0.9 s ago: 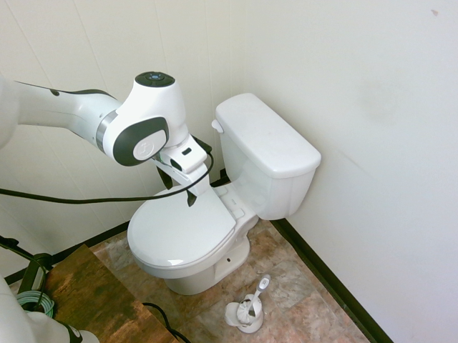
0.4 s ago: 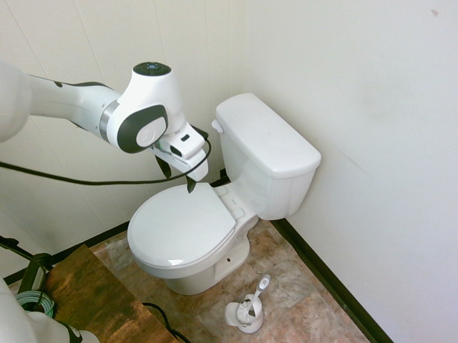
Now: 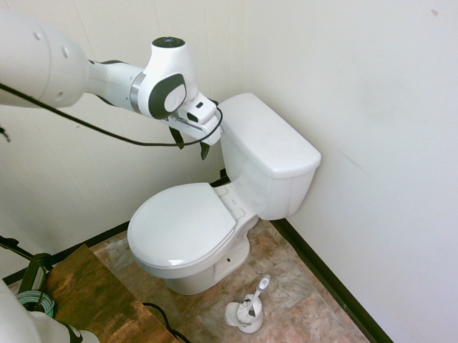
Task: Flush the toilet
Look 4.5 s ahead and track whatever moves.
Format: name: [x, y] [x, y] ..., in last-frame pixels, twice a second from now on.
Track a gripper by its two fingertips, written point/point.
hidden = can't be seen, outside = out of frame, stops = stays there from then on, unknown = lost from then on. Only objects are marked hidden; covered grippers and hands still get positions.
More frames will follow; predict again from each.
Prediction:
robot gripper: [181, 149]/[203, 160] [190, 132]/[211, 141] [192, 125]/[213, 133] [198, 124]/[211, 129] [205, 124]/[212, 126] [212, 124]/[214, 124] [212, 123]/[214, 124] [212, 122]/[213, 123] [211, 120]/[212, 121] [210, 112]/[211, 113]

